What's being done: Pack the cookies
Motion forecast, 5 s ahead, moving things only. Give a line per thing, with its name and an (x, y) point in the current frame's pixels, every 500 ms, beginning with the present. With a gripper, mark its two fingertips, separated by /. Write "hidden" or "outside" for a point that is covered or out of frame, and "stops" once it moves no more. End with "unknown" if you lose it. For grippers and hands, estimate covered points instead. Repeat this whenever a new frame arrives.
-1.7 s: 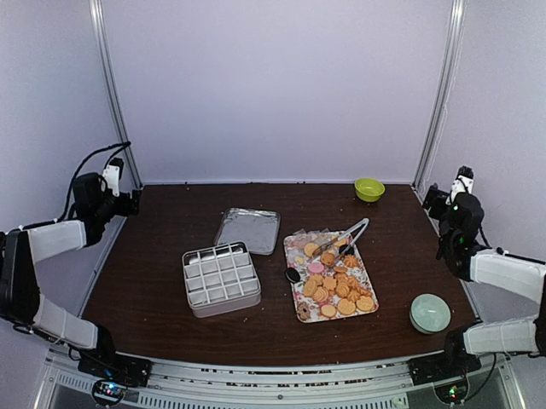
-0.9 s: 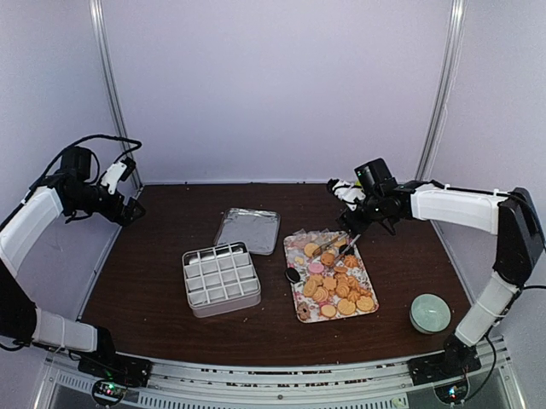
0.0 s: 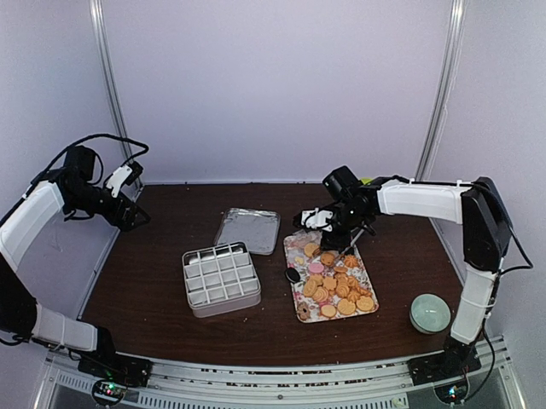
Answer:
metal tongs with white handle: (341, 242) (341, 243) (343, 246) (347, 250) (349, 251) (339, 237) (313, 229) (261, 242) (242, 249) (239, 244) (237, 236)
robot's left gripper: (132, 204)/(150, 220) (133, 204)/(151, 219) (133, 204)/(151, 219) (133, 205)/(151, 219) (135, 207)/(152, 221) (148, 206)/(162, 222) (183, 195)/(182, 224) (197, 219)/(193, 242) (202, 227)/(200, 245) (205, 241)/(205, 241) (207, 234)/(207, 234)
robot's right gripper: (321, 250)/(323, 230) (320, 256)/(319, 241) (319, 253)/(318, 244) (318, 248)/(318, 245) (321, 242)/(321, 241) (327, 220)/(327, 220) (287, 189)/(287, 189) (235, 217)/(235, 217) (220, 217)/(220, 217) (213, 215)/(215, 212) (233, 205)/(260, 183)

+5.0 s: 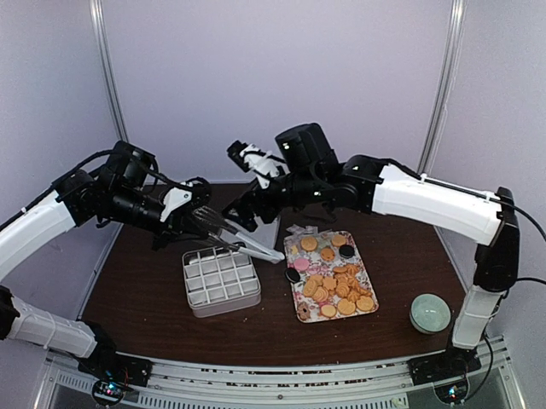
metal tongs with white handle: (237, 237) (230, 213) (227, 205) (227, 204) (226, 202) (231, 200) (239, 157) (245, 135) stops
floral tray of cookies: (330, 276) (330, 276) (324, 277) (316, 278) (304, 281) stops
round chocolate chip cookie: (327, 254) (327, 254) (322, 255) (315, 256) (306, 259) stops
scalloped golden cookie: (329, 283) (329, 283) (323, 284) (314, 286) (302, 288) stops
robot's left gripper: (207, 235)/(207, 235) (200, 206)/(200, 206) (197, 199)/(197, 199) (194, 199)/(194, 199) (192, 199)/(192, 199) (193, 197)/(193, 197) (194, 150)/(194, 150) (191, 134)/(191, 134) stops
robot's right gripper: (224, 212)/(250, 187) (366, 192)/(380, 197) (378, 251)/(383, 251) (365, 267)/(367, 267) (342, 276)/(343, 276) (324, 226)/(348, 230) (305, 190)/(320, 194) (287, 142)/(293, 142) (270, 119)/(270, 122) (278, 126)/(271, 128) (278, 130)/(272, 132)

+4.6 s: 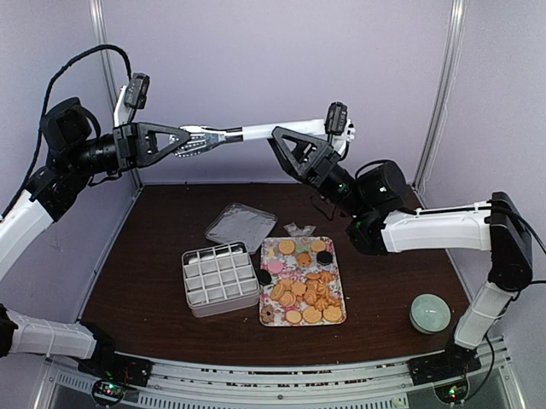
metal tongs with white handle: (245, 135) (245, 135) (243, 134) (264, 166) (308, 213) (323, 240) (321, 234) (314, 236) (314, 236) (319, 239) (309, 232)
robot's left gripper: (189, 134)/(189, 134) (189, 135)/(189, 135) (187, 134)/(187, 134) (183, 156)/(188, 161) (149, 191)/(167, 206) (142, 233)/(161, 249) (143, 231)/(162, 248) (143, 231)/(162, 248) (142, 227)/(161, 244) (141, 225)/(161, 242) (141, 221)/(160, 238)
robot's right gripper: (276, 130)/(269, 132) (281, 127)/(273, 129) (277, 121)/(272, 122) (284, 149)/(283, 150) (317, 200)/(323, 198) (318, 234)/(325, 230) (311, 224)/(319, 220) (306, 232)/(313, 228) (307, 231)/(315, 229) (314, 236)/(322, 233) (302, 221)/(310, 218)

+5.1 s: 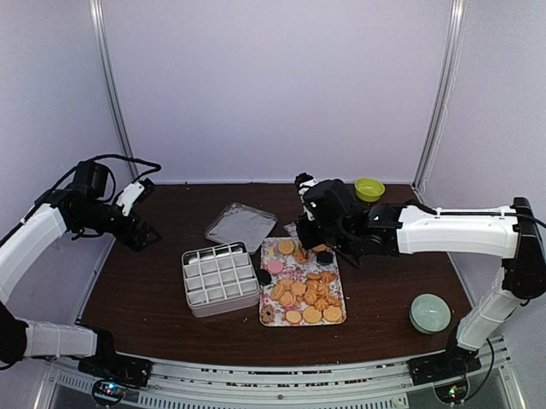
metal tongs with white handle: (305, 229) (303, 230) (302, 229) (301, 230) (301, 230) (302, 230) (308, 233) (292, 221) (251, 220) (223, 223) (219, 223)
floral tray of cookies: (301, 281) (301, 281) (301, 281) (301, 281) (301, 281) (301, 281) (301, 281) (309, 282) (312, 283) stops
tin box with white dividers: (221, 279) (221, 279) (221, 279) (221, 279) (221, 279) (221, 279) (222, 278) (233, 276) (237, 275) stops
round chocolate chip cookie: (301, 256) (304, 256) (304, 256) (304, 256) (304, 256) (304, 256) (307, 260) (289, 252) (248, 250) (222, 250) (219, 249)
scalloped golden cookie: (299, 289) (299, 289) (299, 289) (299, 289) (299, 289) (299, 289) (299, 289) (306, 290) (310, 290) stops
robot's left gripper: (141, 220)/(160, 238) (140, 217)/(160, 234) (141, 216)/(160, 233) (138, 226)/(158, 244) (138, 249)/(156, 267) (152, 248)/(168, 265) (171, 245)/(186, 261) (184, 242)/(198, 259) (189, 249)/(200, 264) (158, 251)/(171, 262) (158, 254)/(171, 265)
robot's right gripper: (300, 221)/(309, 218) (295, 222)/(308, 217) (292, 218)/(307, 213) (294, 222)/(307, 218) (293, 219)/(307, 214) (294, 219)/(307, 215) (304, 223)/(315, 220) (292, 215)/(304, 211) (245, 200)/(258, 196) (214, 206)/(225, 202) (214, 209)/(225, 204)

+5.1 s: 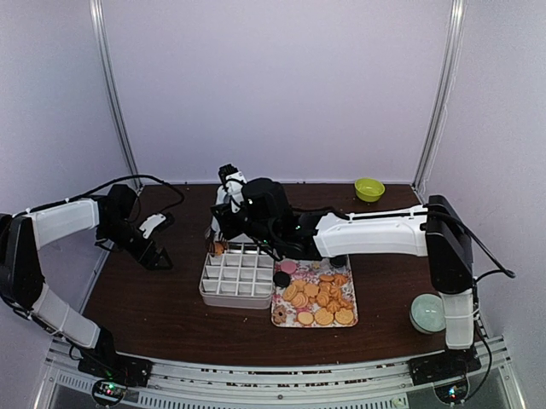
metal tongs with white handle: (218, 223) (218, 222) (219, 219) (220, 216) (238, 209) (305, 229) (334, 251) (335, 252) (336, 251) (335, 251) (332, 239)
robot's left gripper: (159, 256)/(172, 267) (160, 256)/(173, 267) (161, 256)/(173, 267) (162, 256)/(174, 266) (164, 257)/(175, 266) (167, 254)/(179, 262) stops
robot's right gripper: (214, 208)/(225, 204) (213, 206)/(226, 200) (213, 204)/(224, 199) (215, 202)/(227, 197) (231, 193)/(243, 188) (315, 217)/(328, 213) (334, 243)/(348, 240) (333, 241)/(343, 238) (333, 237)/(345, 234) (335, 235)/(344, 234) (334, 225)/(343, 224)

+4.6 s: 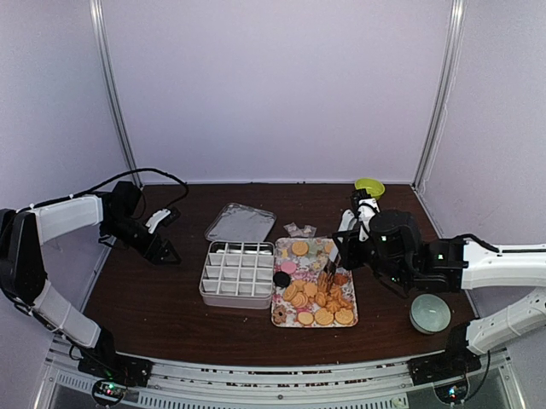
metal tongs with white handle: (335, 251) (331, 236) (285, 198) (241, 194) (230, 205) (230, 209) (239, 201) (281, 219) (322, 245) (335, 251) (340, 253)
scalloped golden cookie: (311, 290) (311, 280) (272, 245) (239, 237) (234, 245) (236, 248) stops
robot's right gripper: (335, 235)/(344, 234) (333, 221)/(342, 220) (290, 175)/(300, 173) (227, 176)/(236, 173) (221, 191)/(230, 187) (222, 195)/(230, 190) (223, 183)/(233, 179) (280, 191)/(292, 187) (314, 240)/(326, 235) (331, 240)/(344, 236) (334, 241)/(347, 237)

